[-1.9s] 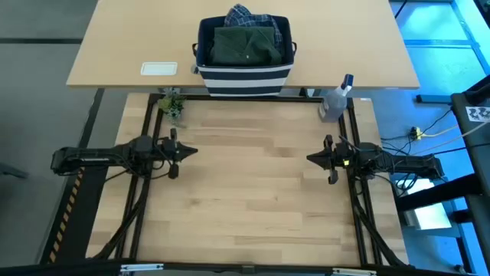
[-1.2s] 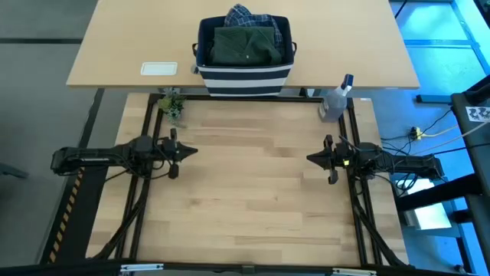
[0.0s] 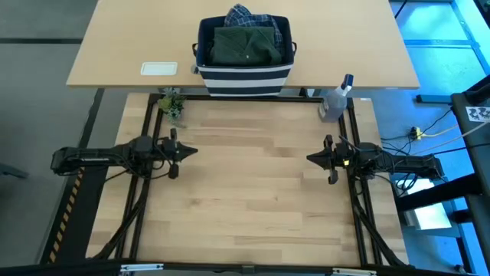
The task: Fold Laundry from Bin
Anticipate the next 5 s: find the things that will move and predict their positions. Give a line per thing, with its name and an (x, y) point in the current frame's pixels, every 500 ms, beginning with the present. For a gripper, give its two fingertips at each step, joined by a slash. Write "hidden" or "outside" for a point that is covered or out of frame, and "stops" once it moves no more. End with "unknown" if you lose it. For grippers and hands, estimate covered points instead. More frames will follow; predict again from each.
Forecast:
robot's left gripper: (198, 152)/(198, 152) (198, 152)/(198, 152) (198, 151)/(198, 151) (195, 139)/(195, 139) (191, 135)/(191, 135) stops
robot's right gripper: (306, 158)/(306, 157) (306, 158)/(306, 157) (308, 156)/(308, 155) (314, 148)/(314, 147) (314, 143)/(314, 142) (310, 145)/(311, 144) (310, 145)/(310, 144) (309, 146)/(309, 145) (307, 147)/(307, 147) (285, 121)/(286, 120) (265, 90)/(265, 89)

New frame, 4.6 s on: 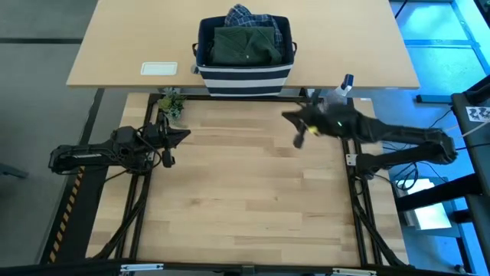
dark green button-up shirt: (245, 47) (245, 47) (245, 47) (245, 47) (245, 47) (245, 47) (245, 47) (248, 45) (251, 57) (250, 90) (251, 108)
robot's right gripper: (281, 112)/(281, 111) (262, 88)/(262, 87) (254, 81)/(254, 80) (262, 63)/(262, 62) (271, 36)/(272, 35) (262, 44)/(271, 33) (264, 44)/(268, 39) (267, 21)/(267, 21) (273, 29)/(273, 29) (276, 101)/(276, 101) (280, 181)/(280, 181)

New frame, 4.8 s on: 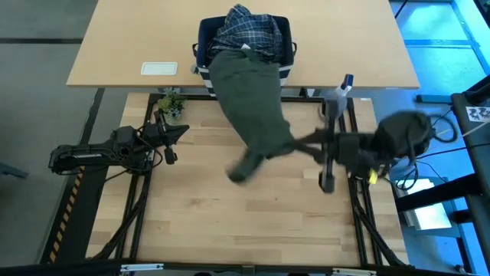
dark green button-up shirt: (251, 107) (251, 109) (252, 112) (253, 115) (250, 110) (247, 105) (247, 105) (247, 105) (247, 105) (254, 114) (258, 134)
robot's left gripper: (190, 127)/(190, 127) (190, 128)/(190, 128) (192, 135)/(192, 135) (203, 146)/(203, 146) (206, 147)/(206, 147) (206, 147)/(206, 147) (206, 147)/(206, 147) (206, 147)/(206, 147) (206, 147)/(206, 147) (205, 141)/(205, 141) (205, 140)/(205, 140)
robot's right gripper: (283, 149)/(283, 149) (275, 184)/(275, 184) (279, 183)/(279, 183) (289, 204)/(289, 204) (288, 214)/(287, 209) (275, 146)/(282, 134) (272, 82)/(279, 73) (271, 72)/(278, 64) (275, 66)/(276, 66) (276, 65)/(276, 65) (270, 129)/(270, 129)

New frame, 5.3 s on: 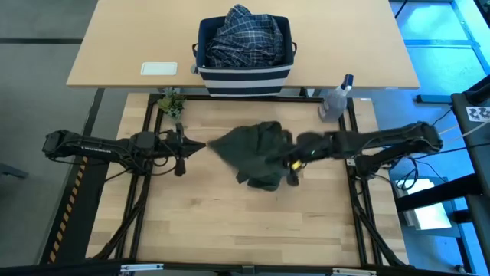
dark green button-up shirt: (256, 153) (256, 157) (258, 160) (260, 162) stops
robot's left gripper: (206, 147)/(206, 147) (210, 158)/(210, 158) (214, 160)/(214, 160) (214, 159)/(214, 159) (215, 158)/(215, 158) (216, 164)/(216, 164) (218, 157)/(218, 163) (229, 155)/(228, 166) (235, 156)/(233, 165) (236, 165)/(233, 173) (242, 162)/(242, 162)
robot's right gripper: (266, 164)/(266, 164) (272, 187)/(271, 185) (270, 182)/(270, 168) (268, 167)/(269, 156) (267, 170)/(269, 160) (261, 173)/(262, 166) (251, 169)/(251, 169) (247, 170)/(247, 170) (249, 175)/(249, 175) (249, 175)/(249, 174) (254, 166)/(254, 165)

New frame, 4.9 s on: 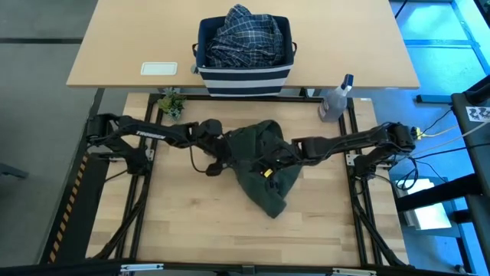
dark green button-up shirt: (263, 163) (264, 164) (264, 164) (264, 164) (264, 164) (265, 164) (266, 160) (263, 143) (255, 127) (250, 112) (249, 93)
robot's left gripper: (241, 164)/(241, 164) (240, 160)/(240, 160) (239, 160)/(239, 160) (239, 160)/(239, 160) (239, 160)/(239, 160) (239, 160)/(239, 160) (246, 146)/(246, 146) (238, 119)/(238, 119) (221, 95)/(221, 95) (212, 67)/(212, 67) (202, 42)/(202, 42)
robot's right gripper: (250, 170)/(250, 169) (275, 174)/(275, 167) (277, 205)/(278, 197) (276, 199)/(278, 193) (273, 204)/(274, 198) (272, 204)/(273, 200) (278, 181)/(278, 181) (291, 129)/(291, 129) (303, 93)/(303, 93) (305, 65)/(305, 65) (306, 39)/(306, 39)

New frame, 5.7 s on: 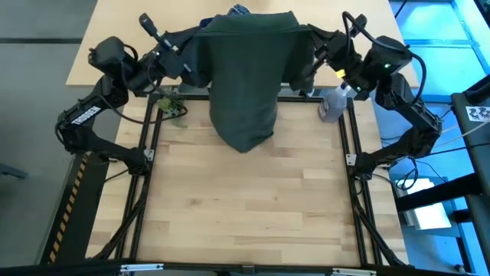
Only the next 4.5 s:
dark green button-up shirt: (247, 69) (251, 91) (253, 134) (252, 169) (252, 182) (252, 184) (251, 186) stops
robot's left gripper: (191, 23)/(191, 23) (208, 52)/(208, 52) (221, 149)/(221, 149) (220, 200)/(220, 200) (223, 217)/(221, 224) (234, 195)/(234, 201) (239, 216)/(237, 221) (232, 231)/(230, 236) (237, 183)/(236, 188) (221, 168)/(221, 171)
robot's right gripper: (318, 17)/(318, 17) (316, 36)/(316, 36) (300, 123)/(300, 123) (296, 194)/(296, 194) (297, 222)/(295, 212) (283, 193)/(284, 186) (283, 217)/(281, 210) (296, 238)/(294, 231) (279, 194)/(279, 187) (286, 175)/(287, 169)

